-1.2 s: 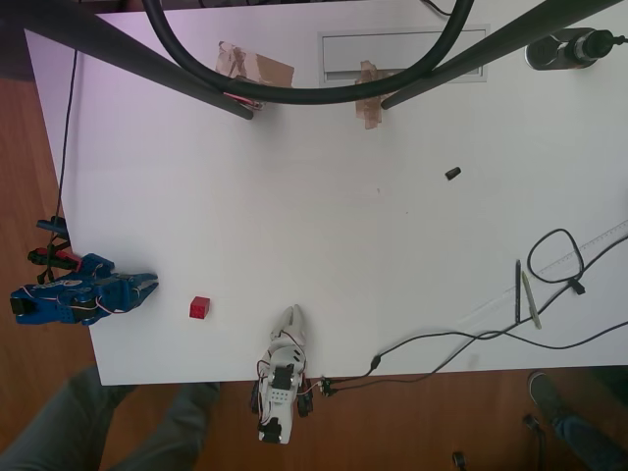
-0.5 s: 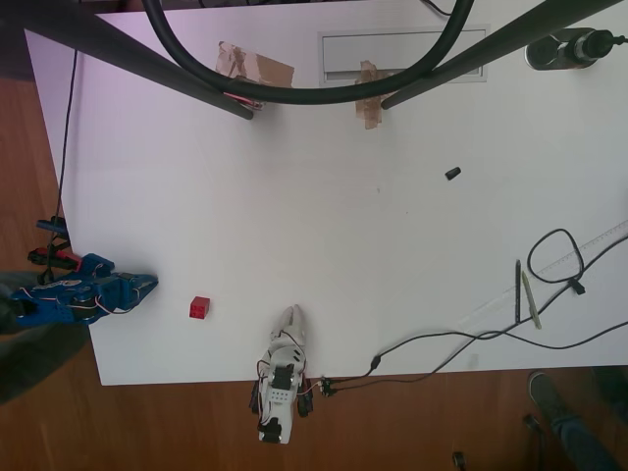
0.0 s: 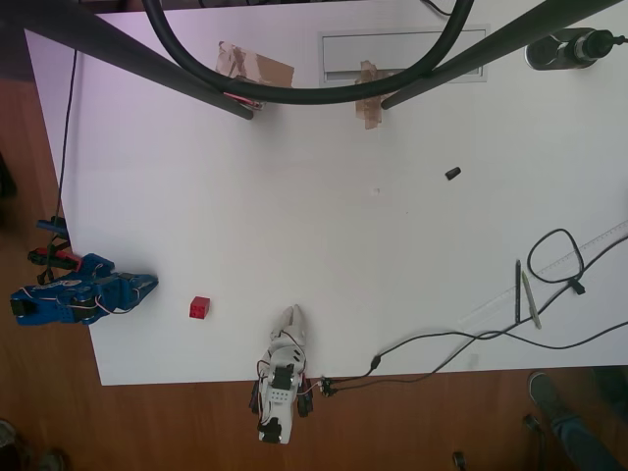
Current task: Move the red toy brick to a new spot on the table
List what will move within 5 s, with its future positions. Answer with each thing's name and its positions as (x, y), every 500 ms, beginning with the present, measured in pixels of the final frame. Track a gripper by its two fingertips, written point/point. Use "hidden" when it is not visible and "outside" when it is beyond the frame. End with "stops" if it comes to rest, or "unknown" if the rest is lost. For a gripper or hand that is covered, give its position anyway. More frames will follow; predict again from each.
red toy brick: (199, 307) (199, 307) (199, 307) (199, 307) (199, 307) (199, 307) (200, 310) (203, 311) (217, 302) (235, 285) (244, 273)
gripper: (160, 279)/(160, 279) (160, 279)/(160, 279) (160, 278)/(160, 278) (173, 293)/(173, 292) (196, 315)/(202, 297) (205, 322)/(212, 300) (205, 322)/(213, 300) (206, 321)/(210, 310) (228, 313)/(232, 303) (244, 292)/(248, 282) (255, 281)/(260, 272)

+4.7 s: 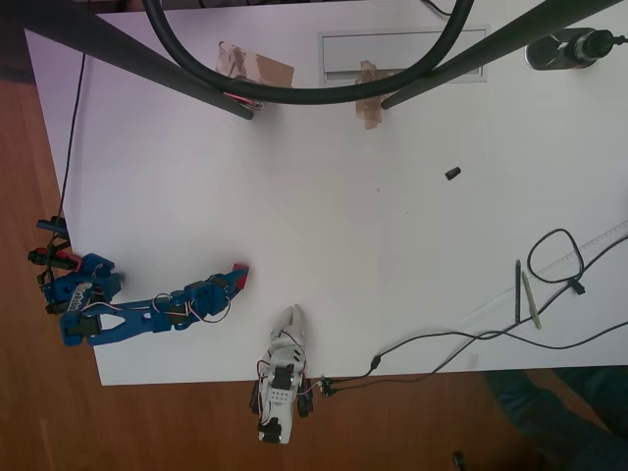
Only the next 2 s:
red toy brick: (239, 277) (246, 270) (251, 263) (253, 267) (255, 271)
gripper: (249, 285)/(253, 276) (255, 278)/(260, 269) (260, 272)/(265, 264) (269, 283)/(274, 275) (258, 275)/(266, 264)

